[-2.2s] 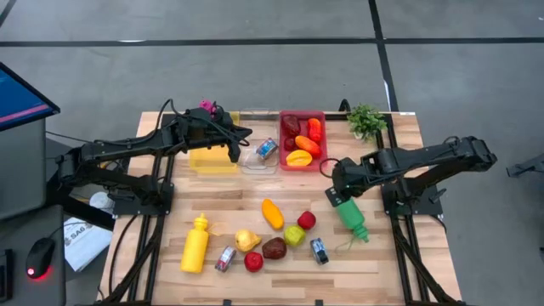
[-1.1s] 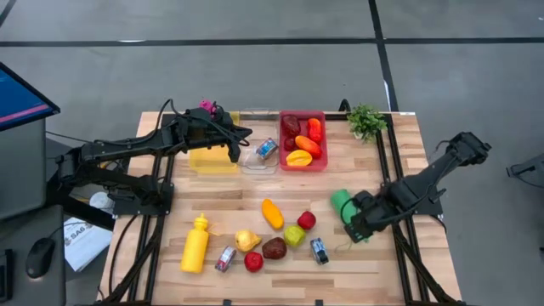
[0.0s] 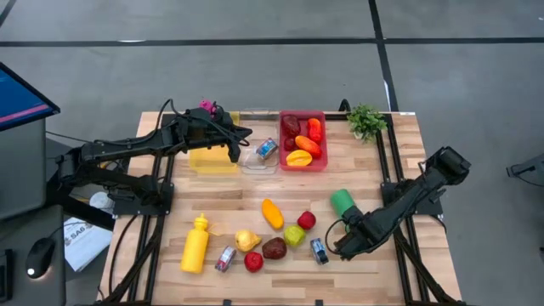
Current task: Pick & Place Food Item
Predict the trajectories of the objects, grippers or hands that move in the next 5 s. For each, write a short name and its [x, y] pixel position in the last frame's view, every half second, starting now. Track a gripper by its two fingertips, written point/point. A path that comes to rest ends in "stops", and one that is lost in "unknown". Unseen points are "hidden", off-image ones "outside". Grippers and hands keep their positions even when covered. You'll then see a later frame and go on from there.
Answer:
green water bottle: [350, 214] [350, 214] [350, 214] [350, 214] [350, 214] [350, 214] [349, 215] [346, 216] [339, 213] [328, 200] [317, 187]
robot's right gripper: [356, 241]/[370, 230] [359, 241]/[372, 230] [371, 247]/[384, 237] [367, 253]/[381, 243] [361, 247]/[375, 238] [359, 245]/[372, 236] [362, 243]/[368, 239] [363, 243]/[366, 241] [358, 249]/[360, 247] [352, 232]/[355, 229] [335, 213]/[337, 210]

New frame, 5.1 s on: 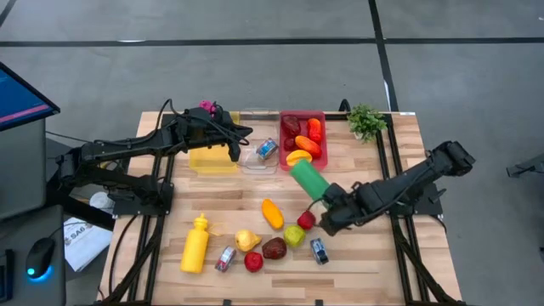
green water bottle: [314, 184] [303, 169] [301, 153] [303, 148] [302, 146] [302, 143] [302, 147] [301, 149] [300, 152] [293, 150] [277, 145]
robot's left gripper: [253, 130]/[253, 130] [253, 130]/[253, 130] [253, 130]/[253, 130] [253, 130]/[253, 130] [253, 130]/[253, 130] [253, 129]/[253, 129] [255, 123]/[257, 131] [257, 117]/[261, 140] [256, 111]/[262, 138] [256, 116]/[261, 140] [267, 138]/[266, 160]
robot's right gripper: [333, 210]/[335, 207] [328, 190]/[330, 187] [329, 174]/[330, 171] [329, 171]/[331, 168] [329, 170]/[331, 167] [329, 169]/[331, 166] [329, 172]/[331, 169] [329, 172]/[331, 169] [329, 176]/[331, 173] [316, 179]/[318, 178] [294, 177]/[296, 177]

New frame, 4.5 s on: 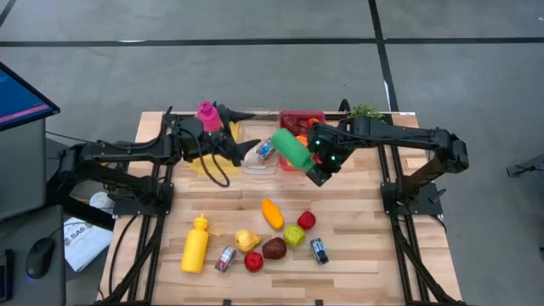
green water bottle: [293, 150] [277, 145] [270, 151] [264, 155] [260, 150] [260, 150] [260, 150] [262, 152] [260, 145] [258, 138] [257, 139]
robot's left gripper: [256, 116]/[261, 140] [267, 138]/[266, 160] [276, 149]/[272, 168] [277, 155]/[273, 174] [275, 156]/[272, 173] [273, 156]/[272, 169] [273, 157]/[272, 168] [273, 157]/[272, 168] [271, 147]/[272, 159] [268, 133]/[272, 145] [265, 127]/[272, 139]
robot's right gripper: [316, 179]/[318, 178] [294, 177]/[296, 177] [289, 174]/[291, 175] [275, 178]/[277, 179] [271, 173]/[272, 174] [271, 173]/[272, 174] [269, 172]/[272, 174] [269, 169]/[276, 175] [294, 139]/[295, 145] [335, 122]/[328, 116] [344, 113]/[345, 100]

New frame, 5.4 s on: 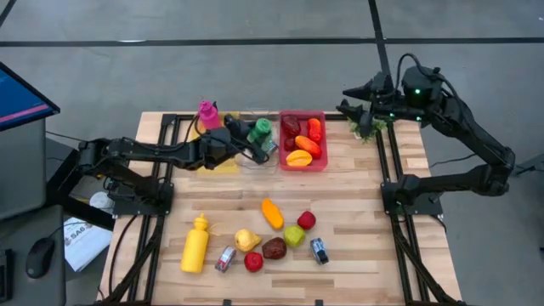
green water bottle: [257, 135] [252, 126] [240, 123] [229, 129] [219, 134] [217, 137] [221, 136] stops
robot's left gripper: [261, 122]/[270, 131] [250, 108]/[259, 115] [235, 105]/[244, 110] [215, 106]/[226, 109] [213, 116]/[225, 119] [208, 125]/[218, 125] [216, 122]/[227, 124] [218, 118]/[228, 120] [218, 118]/[231, 121] [213, 110]/[232, 115] [211, 101]/[224, 110]
robot's right gripper: [337, 107]/[343, 93] [325, 103]/[333, 89] [318, 97]/[326, 84] [319, 90]/[328, 77] [326, 82]/[336, 70] [326, 80]/[336, 68] [324, 68]/[335, 56] stops

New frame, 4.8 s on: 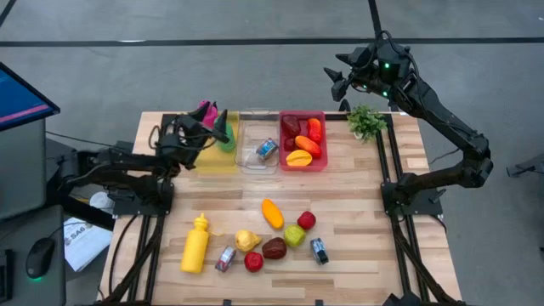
robot's left gripper: [211, 102]/[227, 109] [220, 111]/[227, 122] [226, 120]/[229, 128] [234, 142]/[234, 148] [242, 156]/[243, 161] [247, 163]/[247, 168] [246, 163]/[247, 168] [247, 164]/[247, 168] [247, 165]/[248, 169] [248, 176]/[249, 181] [248, 176]/[249, 181]
robot's right gripper: [324, 69]/[335, 57] [324, 69]/[335, 56] [324, 69]/[335, 56] [324, 69]/[335, 57] [311, 95]/[318, 82] [297, 141]/[299, 127] [300, 174]/[298, 156] [296, 175]/[294, 158] [290, 185]/[291, 171] [300, 200]/[307, 189] [307, 214]/[317, 206]

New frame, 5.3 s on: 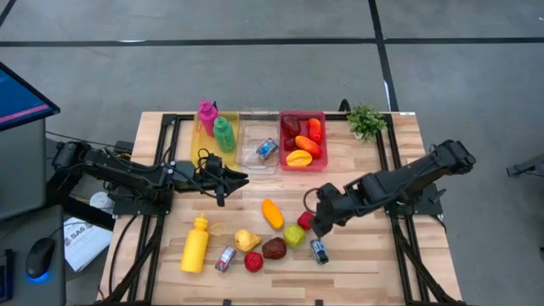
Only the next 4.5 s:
blue and black toy car: [319, 251] [319, 251] hidden hidden hidden hidden hidden hidden hidden [275, 159]
robot's right gripper: [317, 225]/[328, 217] [318, 244]/[331, 236] [316, 257]/[328, 250] [312, 257]/[325, 250] [312, 256]/[322, 250] [314, 255]/[320, 252] [312, 256]/[317, 252] [317, 239]/[323, 234] [296, 201]/[301, 195] [287, 162]/[290, 156]

